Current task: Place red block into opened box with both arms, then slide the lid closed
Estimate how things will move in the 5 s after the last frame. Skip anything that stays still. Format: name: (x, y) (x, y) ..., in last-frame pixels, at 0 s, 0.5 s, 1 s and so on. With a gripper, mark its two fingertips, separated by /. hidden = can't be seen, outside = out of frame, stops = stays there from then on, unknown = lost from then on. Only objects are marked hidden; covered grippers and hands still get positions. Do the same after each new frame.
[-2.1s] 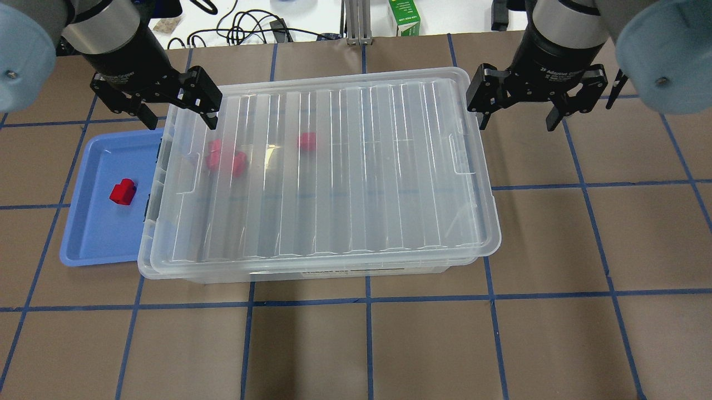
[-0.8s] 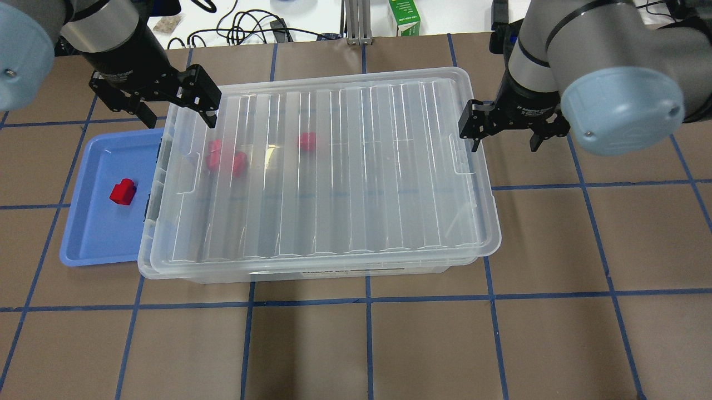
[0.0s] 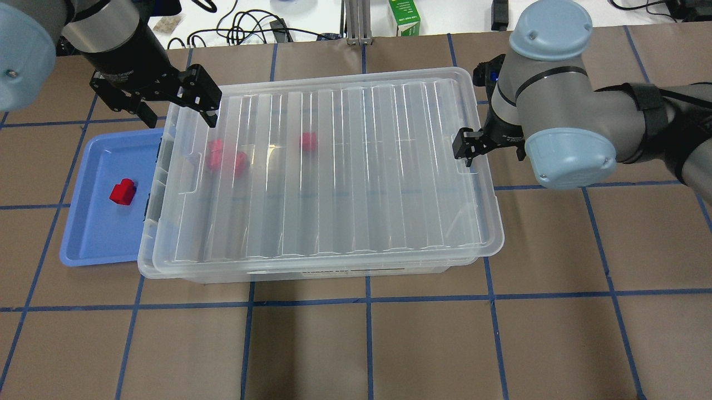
clear plastic lid: (328, 169) (360, 167) (384, 166) (399, 165) (414, 164) (425, 163) stops
robot's left gripper: (158, 124)/(213, 123) (157, 123)/(212, 123) (157, 122)/(212, 122) (157, 122)/(212, 121) (159, 121)/(213, 121) (144, 120)/(198, 118) (91, 134)/(136, 130) (83, 153)/(119, 155) (99, 173)/(131, 177) (115, 193)/(145, 195) (120, 198)/(142, 199)
robot's right gripper: (473, 156)/(520, 153) (502, 157)/(550, 151) (529, 155)/(578, 150) (552, 155)/(604, 150) (570, 156)/(622, 149) (577, 156)/(629, 150) (577, 144)/(632, 137) (518, 122)/(578, 119) (487, 125)/(547, 129) stops

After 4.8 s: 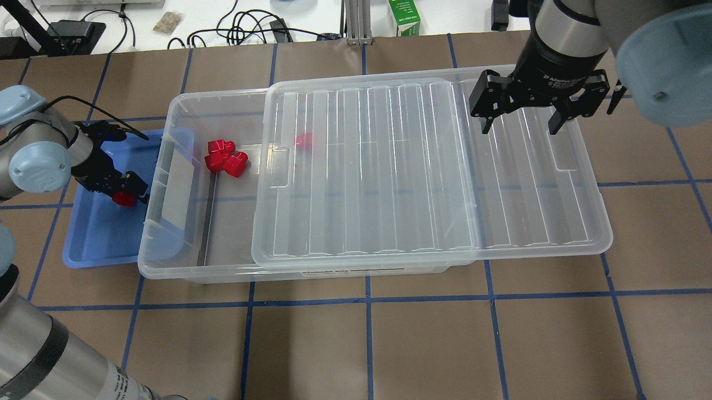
red block: (125, 194) (123, 193) (116, 184) (120, 144) (130, 108) (197, 129) (221, 167) (229, 193) (233, 205) stops
robot's left gripper: (118, 197)/(147, 199) (122, 196)/(136, 197) (109, 184)/(123, 185) (78, 147)/(94, 149) (123, 111)/(141, 113) (193, 130)/(212, 131) (215, 168)/(232, 169) (223, 194)/(240, 195) (225, 201)/(242, 202) (208, 180)/(244, 182) (189, 149)/(232, 151)
robot's right gripper: (487, 125)/(547, 128) (489, 125)/(549, 128) (489, 125)/(549, 128) (490, 125)/(551, 127) (493, 124)/(553, 126) (493, 124)/(553, 126) (493, 124)/(553, 126) (504, 121)/(565, 122) (583, 120)/(646, 118) (636, 141)/(699, 143) (607, 170)/(661, 171)

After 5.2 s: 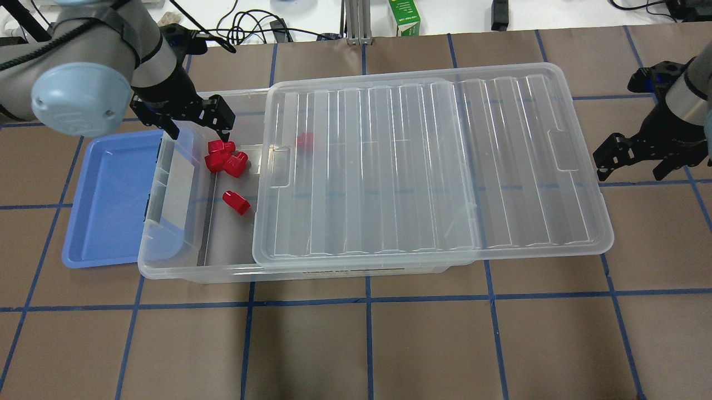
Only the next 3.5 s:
clear plastic lid: (426, 163) (410, 163) (377, 166) (341, 169) (328, 170) stops
robot's left gripper: (180, 137)/(225, 139) (159, 123)/(211, 127) (154, 119)/(207, 122) stops
robot's right gripper: (604, 174)/(656, 176) (586, 175)/(637, 176) (534, 172)/(583, 171) (499, 173)/(547, 171) (502, 155)/(552, 152) (485, 125)/(546, 123) stops

